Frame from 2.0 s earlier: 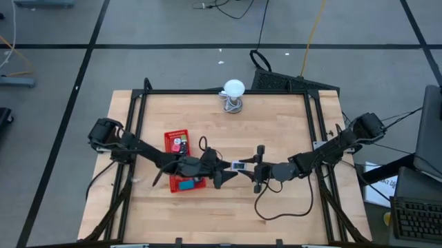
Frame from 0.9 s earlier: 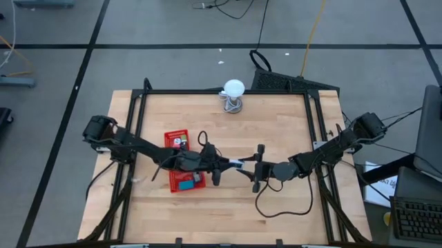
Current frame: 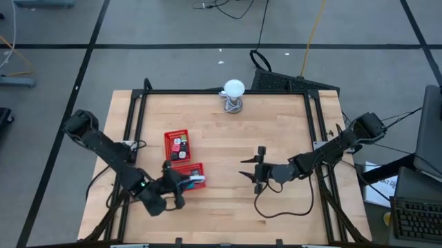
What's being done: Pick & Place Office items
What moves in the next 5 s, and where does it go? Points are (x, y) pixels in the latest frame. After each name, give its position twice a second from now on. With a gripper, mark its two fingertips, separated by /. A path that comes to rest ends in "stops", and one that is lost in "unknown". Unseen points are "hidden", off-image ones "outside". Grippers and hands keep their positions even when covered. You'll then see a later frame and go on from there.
white eraser with barcode label: (198, 179) (190, 176) (189, 178) (190, 182) (190, 178) (188, 174) (184, 176) stops
robot's left gripper: (195, 177)/(196, 181) (185, 174)/(186, 177) (186, 176)/(188, 178) (186, 179)/(188, 182) (188, 174)/(190, 177) (191, 166)/(196, 174) (188, 147)/(190, 162) (190, 138)/(192, 150) (173, 130)/(176, 141) (167, 127)/(171, 138) (168, 128)/(172, 139)
robot's right gripper: (239, 171)/(240, 162) (239, 171)/(240, 162) (241, 173)/(242, 164) (242, 174)/(243, 166) (243, 174)/(243, 166) (245, 173)/(246, 164) (265, 161)/(265, 151) (274, 155)/(274, 146) (283, 148)/(284, 139) (286, 149)/(286, 141) (281, 157)/(280, 149)

